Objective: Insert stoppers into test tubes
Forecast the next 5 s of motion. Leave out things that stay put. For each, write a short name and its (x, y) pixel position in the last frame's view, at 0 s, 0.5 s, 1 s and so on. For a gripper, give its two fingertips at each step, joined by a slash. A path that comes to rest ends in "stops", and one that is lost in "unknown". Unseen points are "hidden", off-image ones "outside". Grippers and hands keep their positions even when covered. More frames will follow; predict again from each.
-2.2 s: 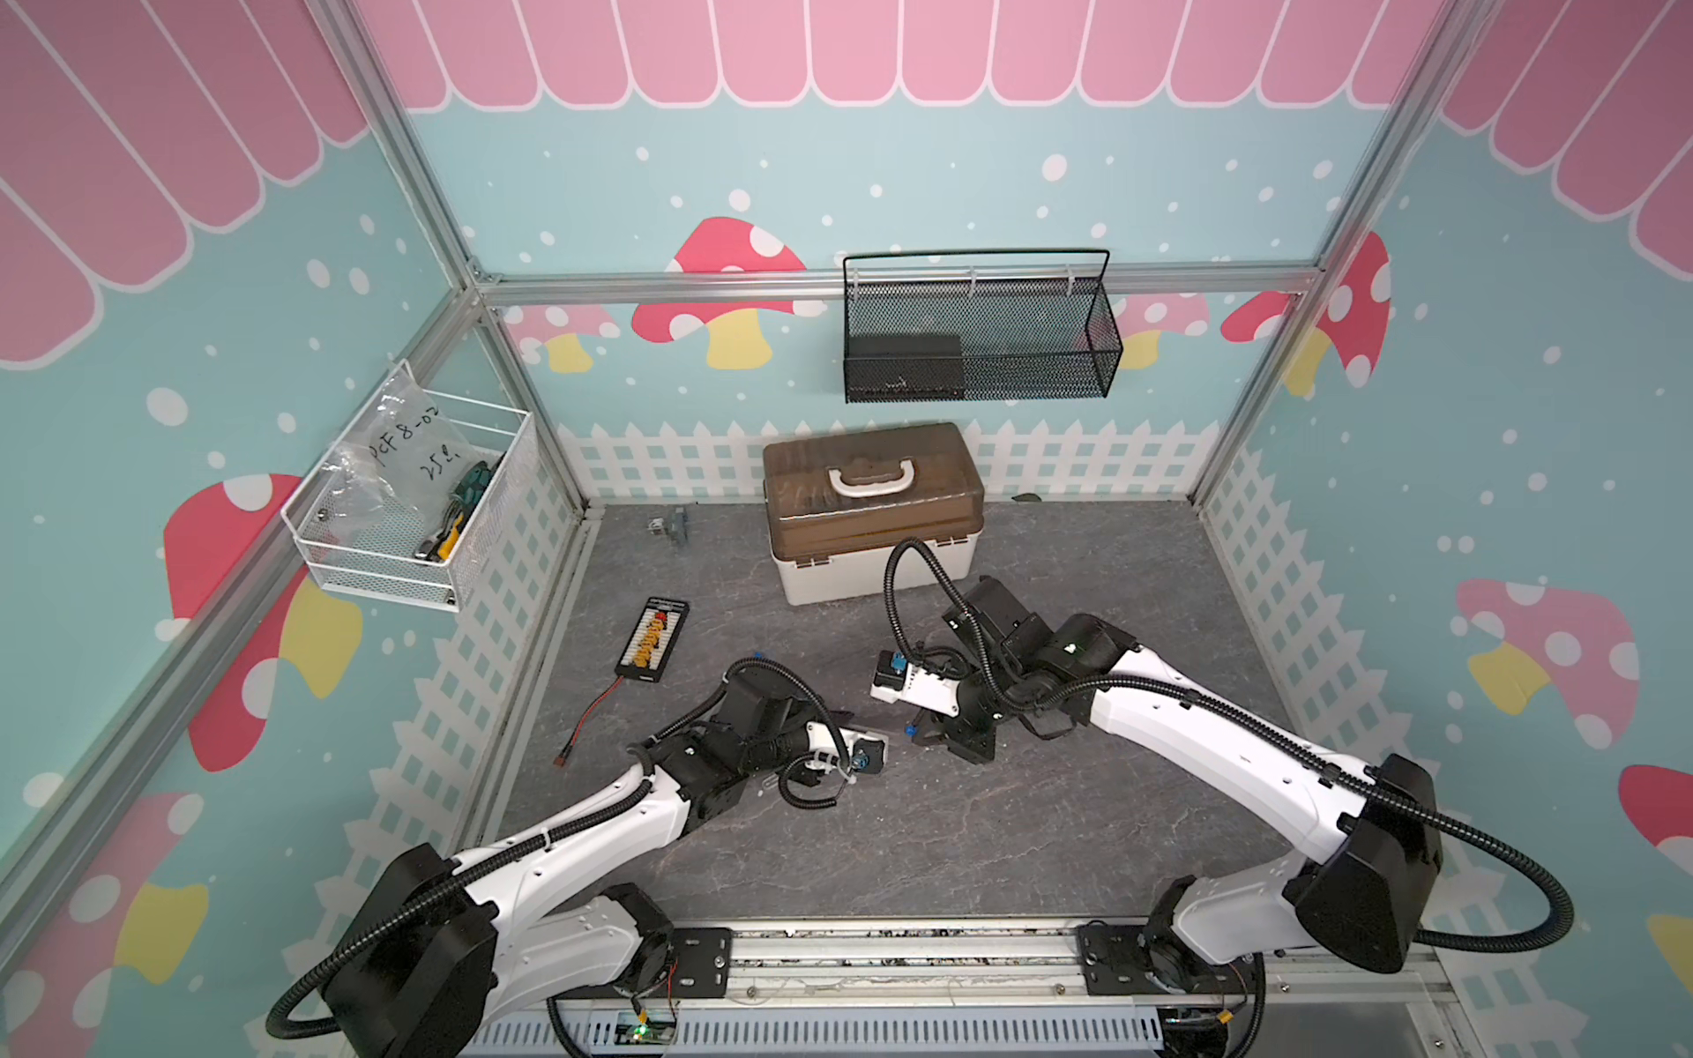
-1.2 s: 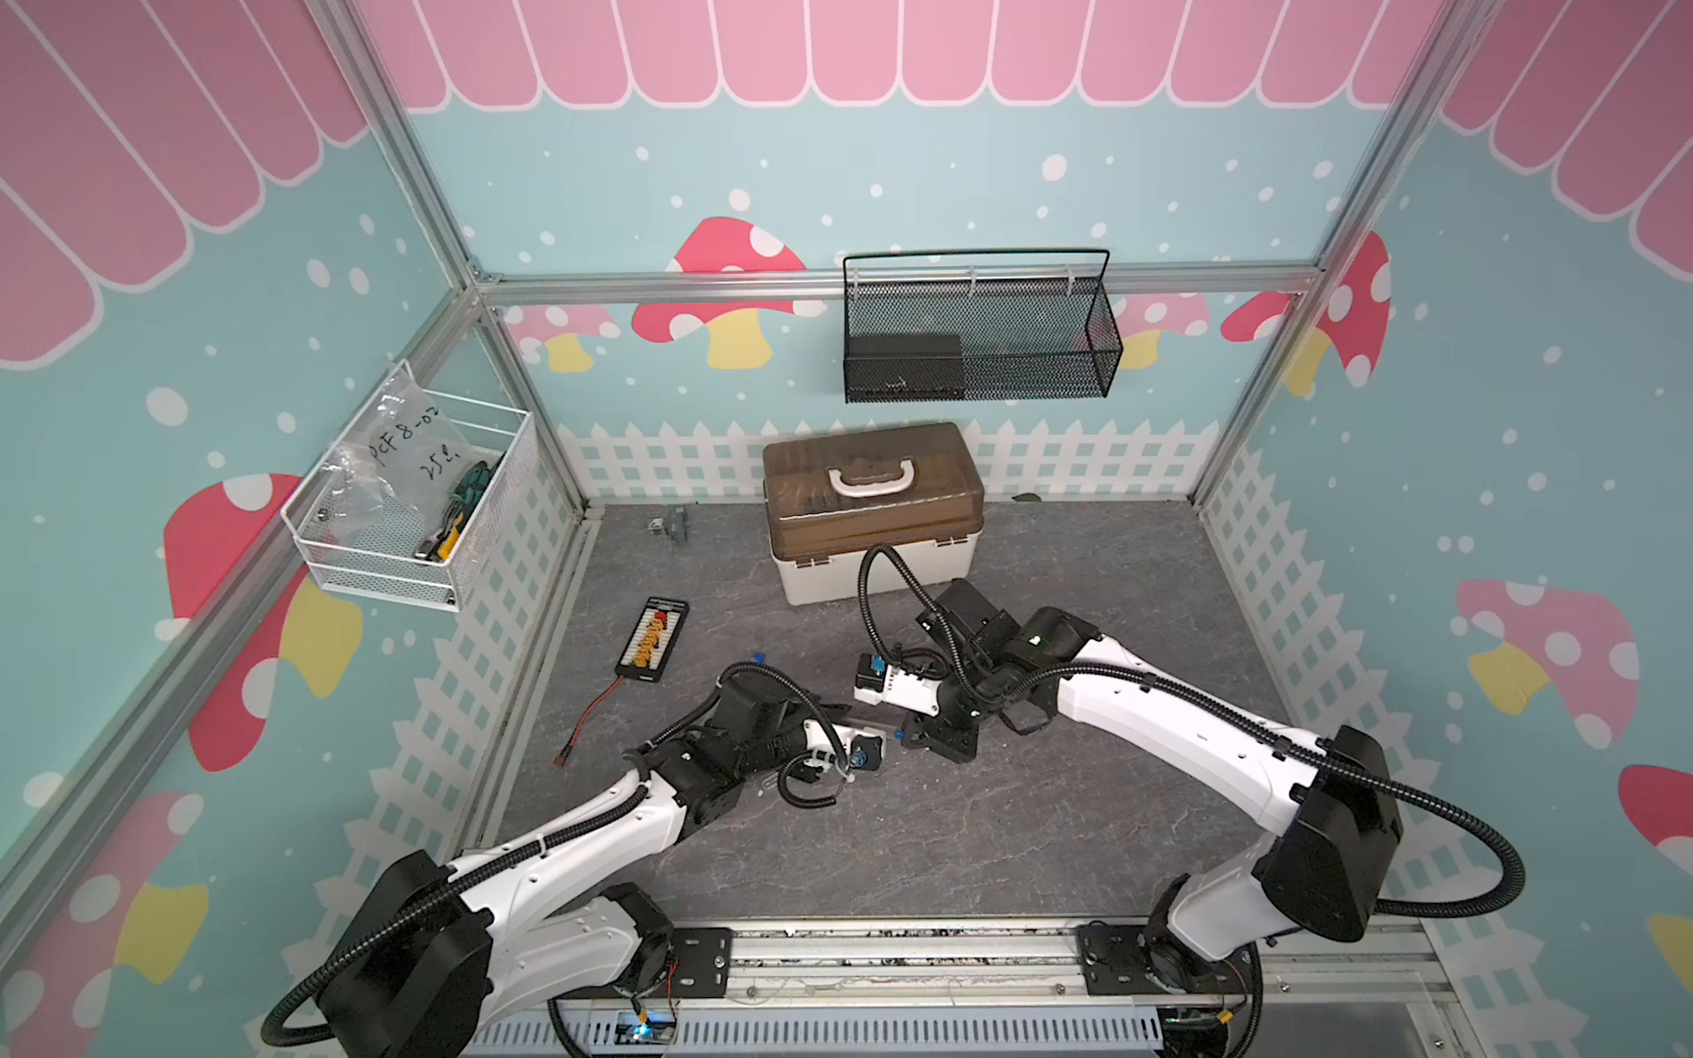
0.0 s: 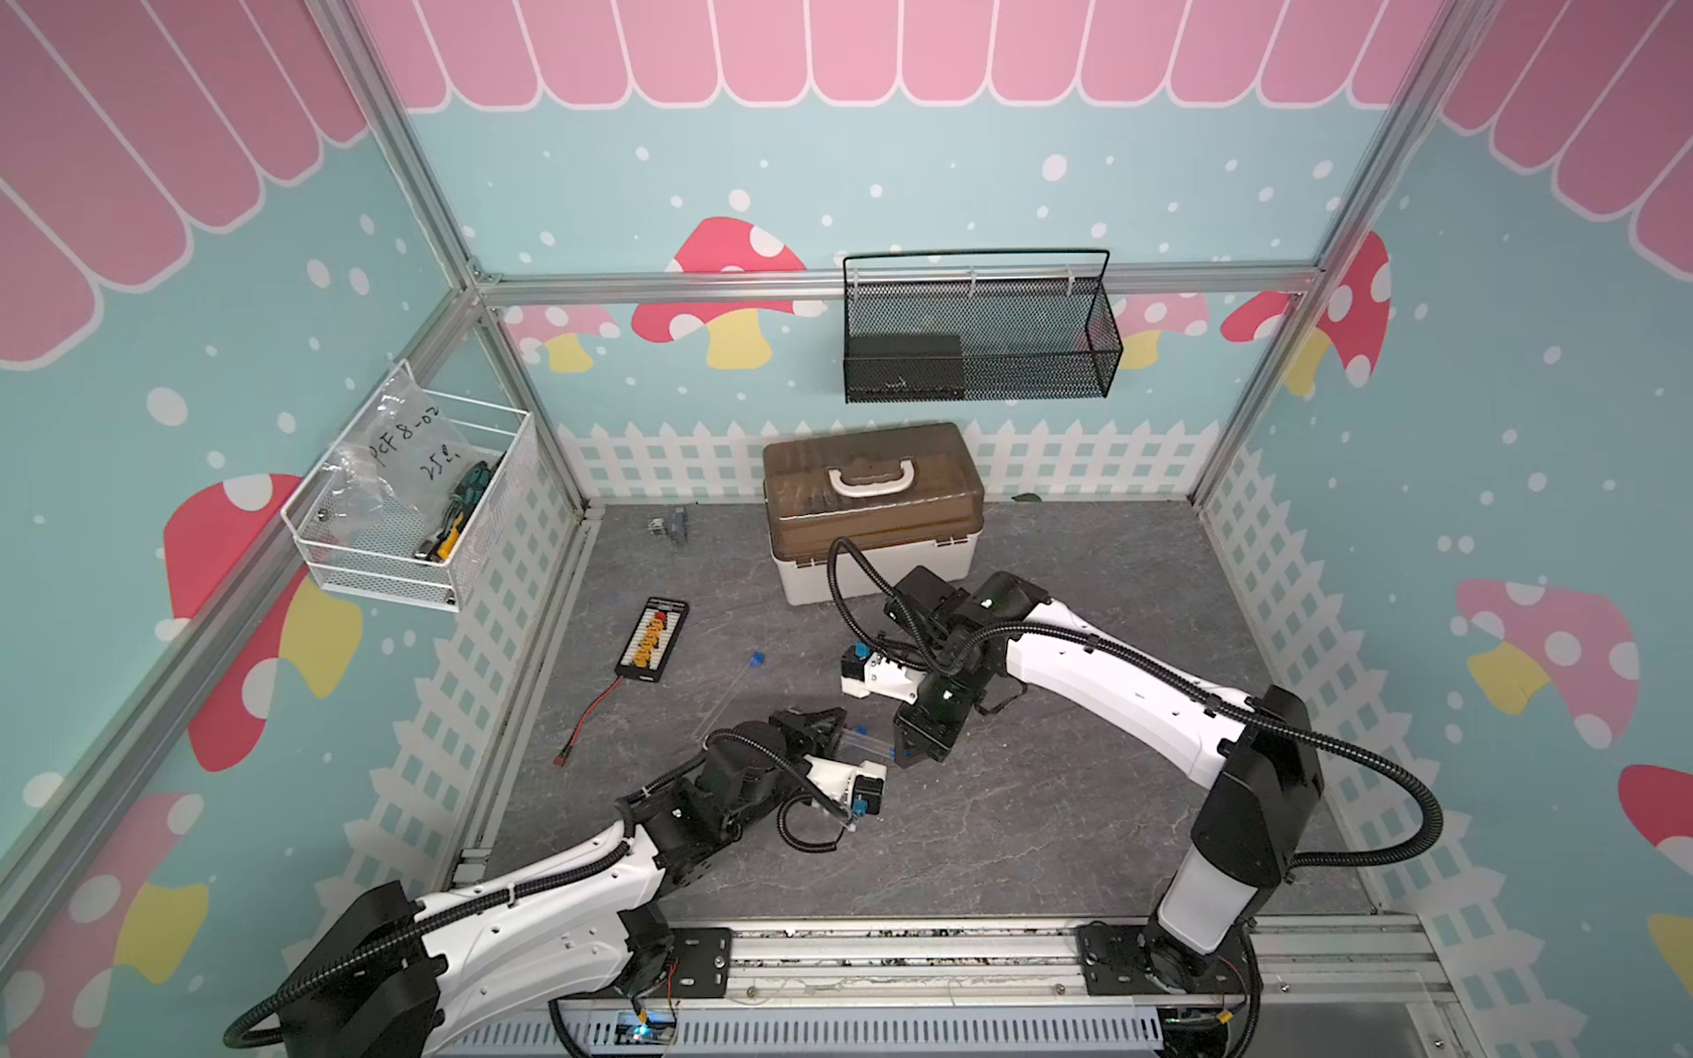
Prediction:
clear test tube: (846, 738) (844, 741) (878, 782) (878, 747) (878, 712) (877, 702) (876, 704) (876, 704) (878, 703) (871, 693) (852, 672)
blue stopper: (899, 751) hidden (926, 801) (916, 740) (905, 679) (900, 660) (897, 661) (897, 661) (901, 661) (903, 654) (899, 640)
robot's left gripper: (846, 717)/(846, 724) (844, 722)/(844, 729) (891, 753)/(890, 761) (898, 690)/(904, 699) (898, 689)/(904, 698) (896, 690)/(902, 698) (896, 693)/(902, 701) (902, 692)/(907, 701) (904, 694)/(909, 703) (891, 661)/(897, 669) (846, 680)/(850, 688)
robot's right gripper: (899, 757)/(901, 754) (892, 760)/(894, 757) (868, 663)/(886, 636) (955, 653)/(972, 656) (915, 635)/(921, 647) (903, 645)/(907, 655) (900, 650)/(904, 657) (900, 651)/(902, 656) (900, 654)/(902, 659) (924, 620)/(931, 629) (986, 656)/(1007, 665)

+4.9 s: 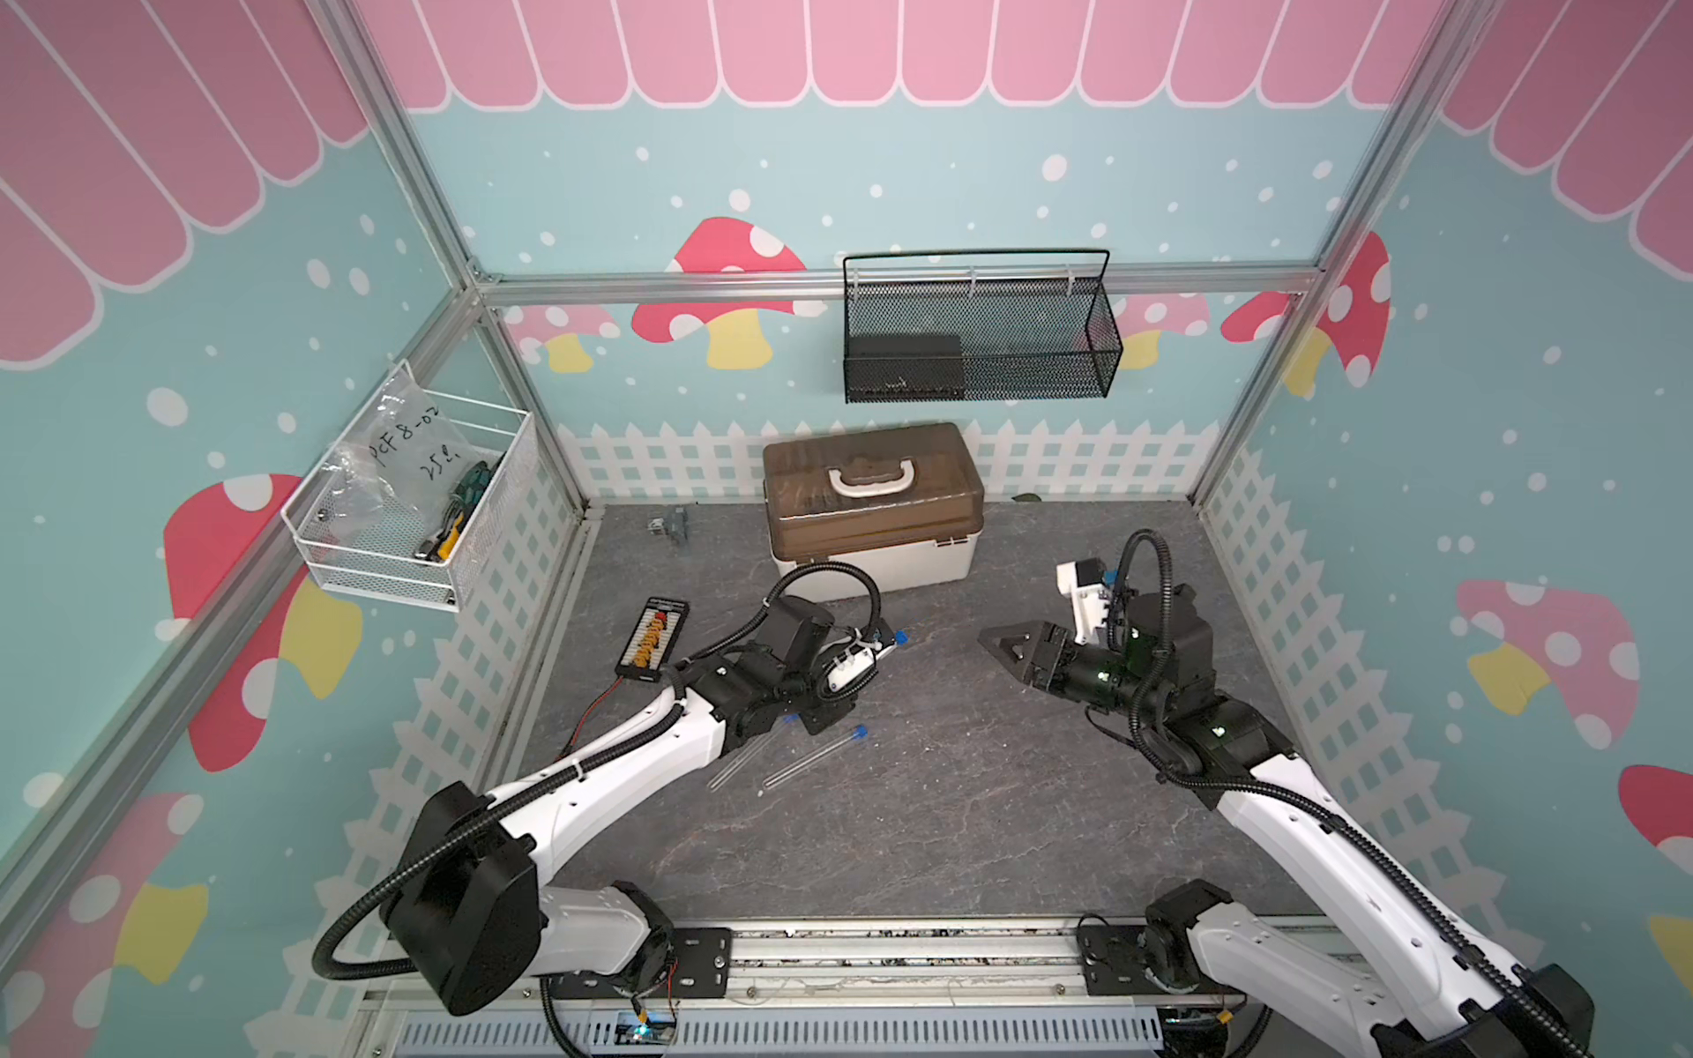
clear test tube: (852, 672) hidden hidden hidden hidden hidden hidden (849, 712) stops
blue stopper: (899, 640) hidden hidden hidden hidden hidden hidden (897, 690) stops
robot's left gripper: (847, 674)/(852, 681) (852, 684)/(856, 692) (841, 707)/(844, 714) (841, 710)/(845, 717) (841, 708)/(846, 717) (841, 707)/(846, 717) (841, 702)/(848, 718) (833, 618)/(849, 636) (654, 645)/(687, 641) (658, 649)/(689, 645) (658, 633)/(692, 628)
robot's right gripper: (982, 635)/(1000, 644) (995, 661)/(1018, 670) (994, 669)/(1017, 677) (992, 673)/(1015, 681) (990, 676)/(1012, 684) (988, 679)/(1012, 687) (988, 681)/(1011, 689) (1014, 677)/(1043, 683) (1082, 629)/(1133, 627) (1091, 606)/(1140, 604) (1086, 633)/(1137, 627)

